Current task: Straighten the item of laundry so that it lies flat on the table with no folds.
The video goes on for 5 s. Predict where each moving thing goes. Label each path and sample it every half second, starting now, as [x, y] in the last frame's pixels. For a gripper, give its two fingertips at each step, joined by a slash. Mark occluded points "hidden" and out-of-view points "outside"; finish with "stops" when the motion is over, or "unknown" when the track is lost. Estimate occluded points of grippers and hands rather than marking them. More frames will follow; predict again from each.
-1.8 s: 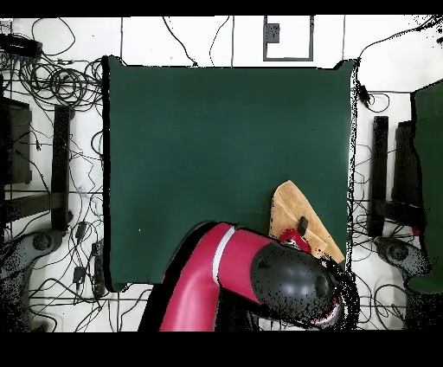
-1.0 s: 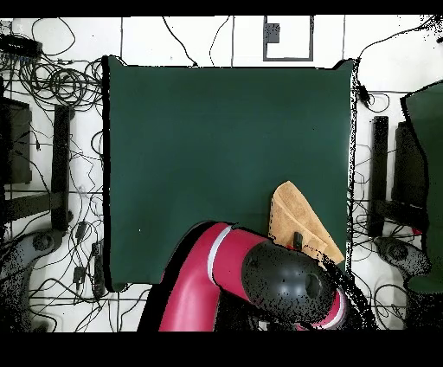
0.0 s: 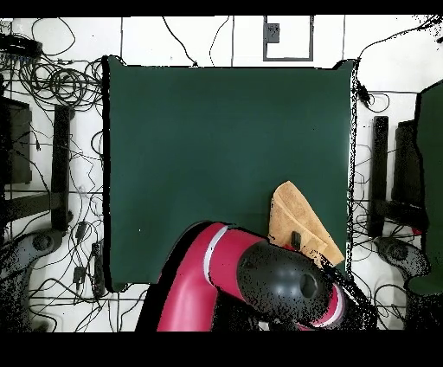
tan folded towel: [298, 246] [298, 246] [298, 247] [298, 247] [297, 246] [294, 242] [287, 232] [277, 222] [272, 217] [269, 215] [267, 213]
black robot gripper: [293, 232]/[298, 233] [293, 236]/[298, 236] [293, 239]/[298, 238] [294, 239]/[298, 238] [295, 239]/[299, 238] [291, 234]/[295, 232] [282, 224]/[286, 222] [271, 213]/[275, 211] [265, 208]/[269, 206] [262, 204]/[266, 202] [261, 199]/[265, 198]

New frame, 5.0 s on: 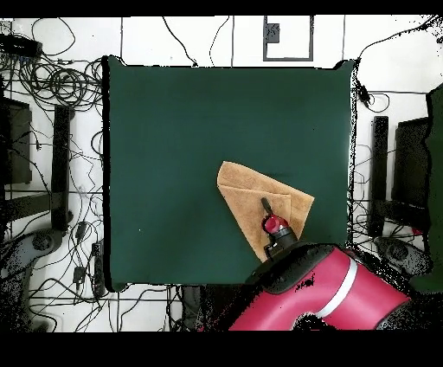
tan folded towel: [267, 213] [268, 212] [268, 211] [268, 210] [268, 210] [268, 210] [268, 210] [270, 211] [280, 221] [291, 229] [296, 236]
black robot gripper: [261, 199]/[265, 198] [262, 197]/[266, 196] [263, 194]/[267, 193] [264, 191]/[268, 190] [264, 188]/[267, 188] [264, 187]/[267, 187] [264, 187]/[267, 187] [266, 190]/[269, 190] [282, 198]/[285, 198] [295, 206]/[299, 207] [303, 216]/[307, 217]

